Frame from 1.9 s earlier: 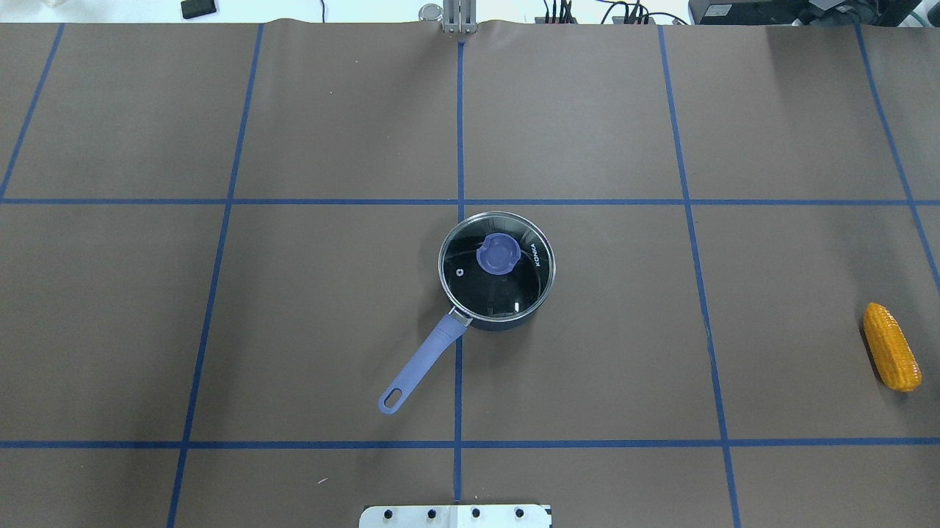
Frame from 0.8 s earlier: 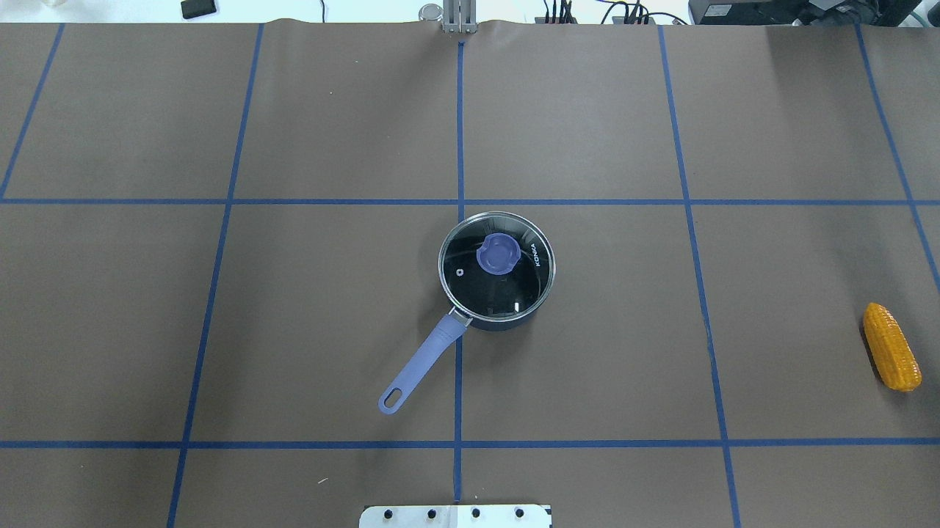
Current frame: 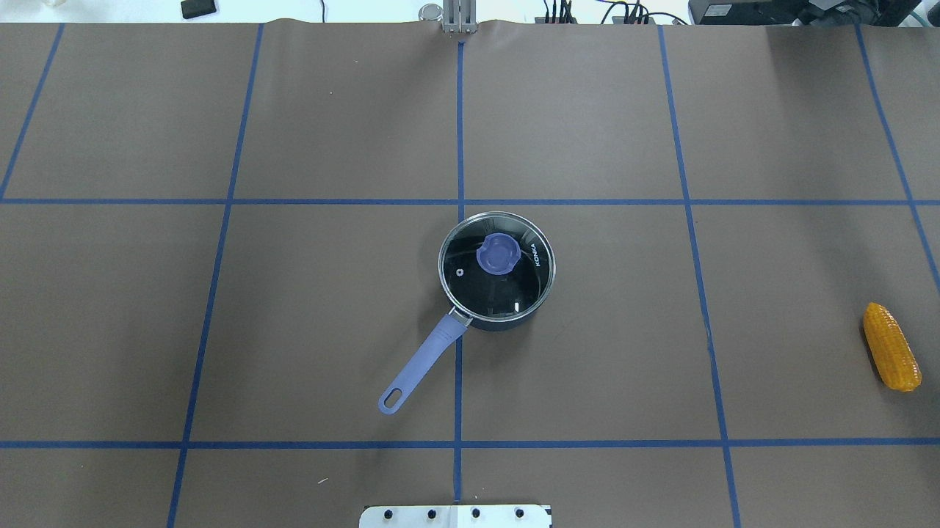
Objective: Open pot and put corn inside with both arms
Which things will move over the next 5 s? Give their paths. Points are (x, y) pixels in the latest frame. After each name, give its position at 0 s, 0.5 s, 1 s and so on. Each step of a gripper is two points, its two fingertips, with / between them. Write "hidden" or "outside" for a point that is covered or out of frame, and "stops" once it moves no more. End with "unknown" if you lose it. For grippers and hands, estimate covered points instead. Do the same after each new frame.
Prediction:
robot's left gripper: outside outside (54, 101)/(98, 125) (219, 125)/(273, 138) (353, 200)/(416, 199) (474, 248)/(536, 238) (479, 256)/(539, 246) (469, 258)/(529, 251) (473, 260)/(531, 253) (472, 264)/(528, 258) (476, 265)/(521, 260)

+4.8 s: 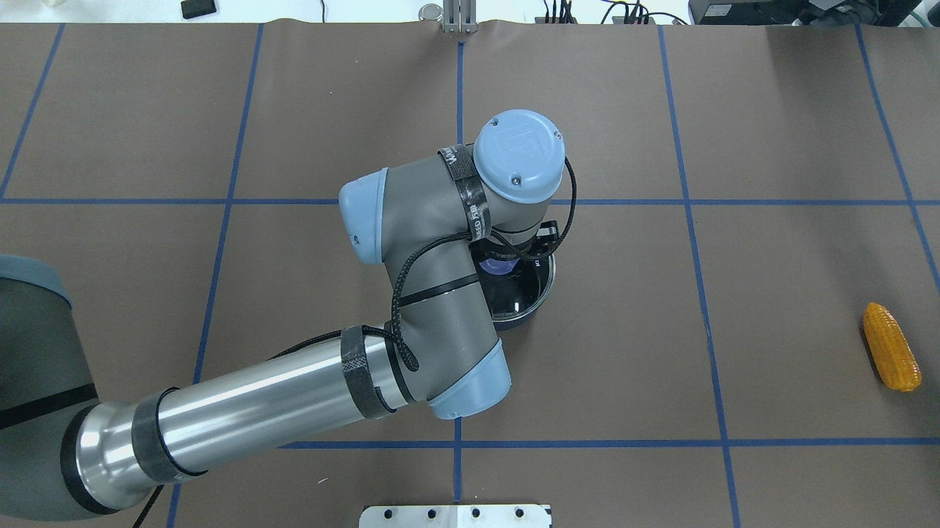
glass lid with blue knob: (496, 267) (500, 265) (462, 262) (382, 255) (267, 244) (200, 252) (164, 286) stops
robot's left gripper: (473, 265)/(524, 260) (480, 264)/(521, 261) (472, 262)/(515, 260) (358, 248)/(402, 255) (238, 227)/(279, 242) (176, 241)/(211, 260) (142, 273)/(172, 294) (138, 277)/(167, 298) (125, 265)/(166, 294) (16, 201)/(64, 227) outside
robot's right gripper: outside outside outside outside outside outside outside outside outside outside (934, 184)/outside

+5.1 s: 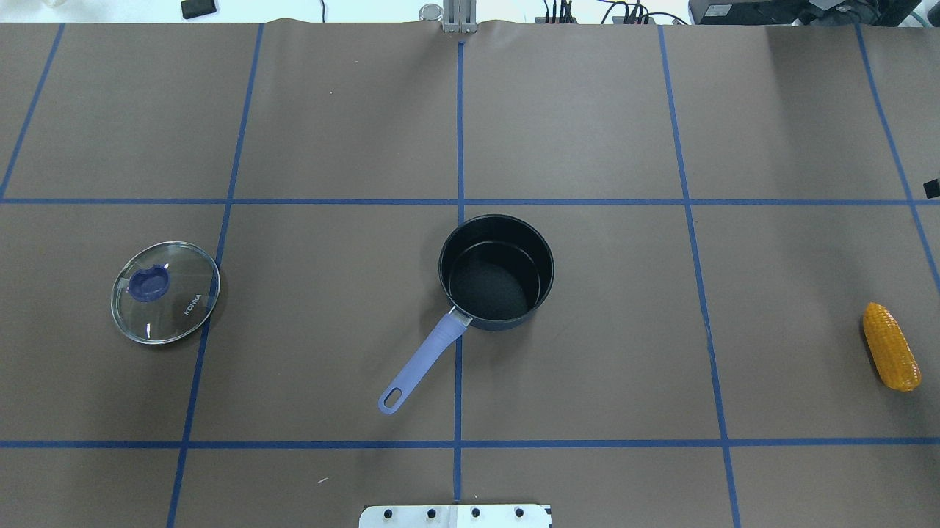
yellow corn cob: (891, 346) (891, 346) (892, 346) (893, 345) (845, 303) (747, 249) (583, 207) (489, 251) (481, 275) (484, 279) (488, 282)
robot's right gripper: (923, 196)/outside (900, 276)/outside (862, 326)/(915, 323) (867, 343)/(909, 339) (844, 325)/(863, 323) (733, 231)/(753, 231) (568, 198)/(592, 202) (479, 237)/(503, 243) (481, 202)/(540, 218) (645, 114)/(710, 115) (843, 95)/(905, 81)

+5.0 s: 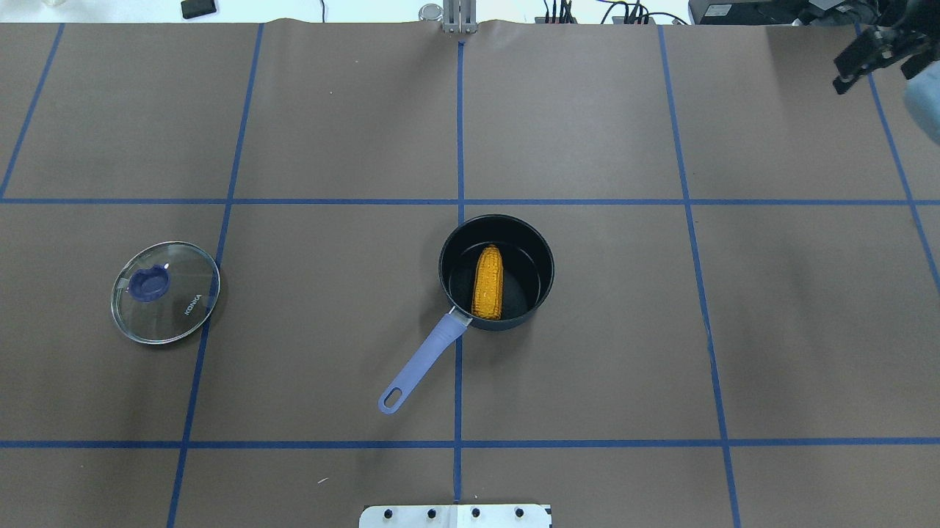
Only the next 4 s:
robot's right gripper: (836, 94)/(898, 80) outside outside outside outside stops

